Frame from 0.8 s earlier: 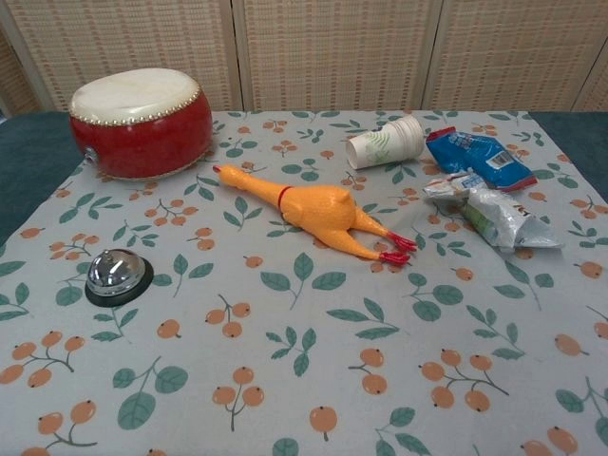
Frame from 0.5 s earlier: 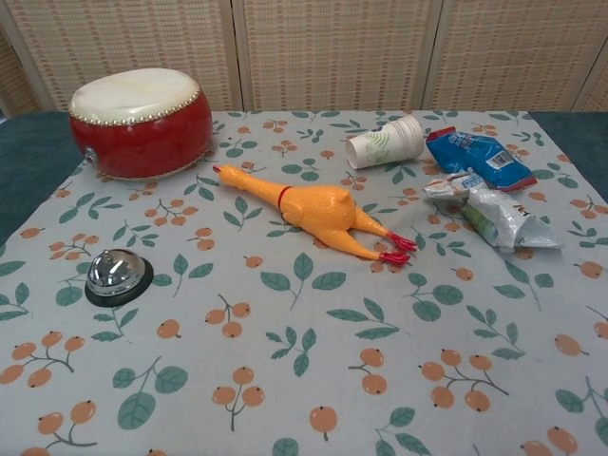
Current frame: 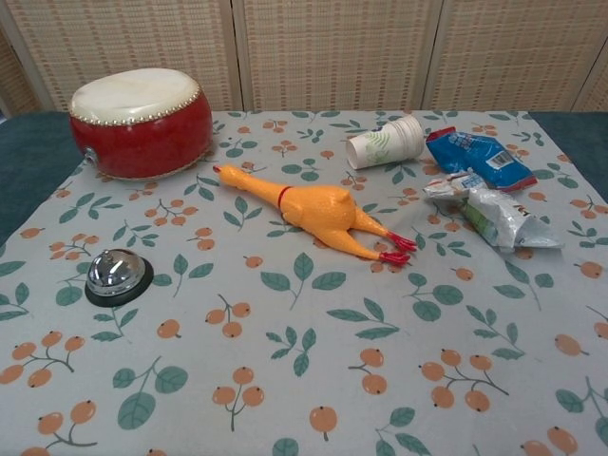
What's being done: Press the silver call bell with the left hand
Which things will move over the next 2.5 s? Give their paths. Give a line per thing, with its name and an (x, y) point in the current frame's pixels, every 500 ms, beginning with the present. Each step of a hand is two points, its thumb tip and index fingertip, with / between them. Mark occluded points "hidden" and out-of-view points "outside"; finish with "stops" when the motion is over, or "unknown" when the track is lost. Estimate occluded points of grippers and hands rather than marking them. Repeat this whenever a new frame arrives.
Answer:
left robot hand: outside (0, 237)/(43, 205) (42, 233)/(110, 203) (61, 263)/(130, 231) (63, 286)/(129, 246) (52, 270)/(124, 236)

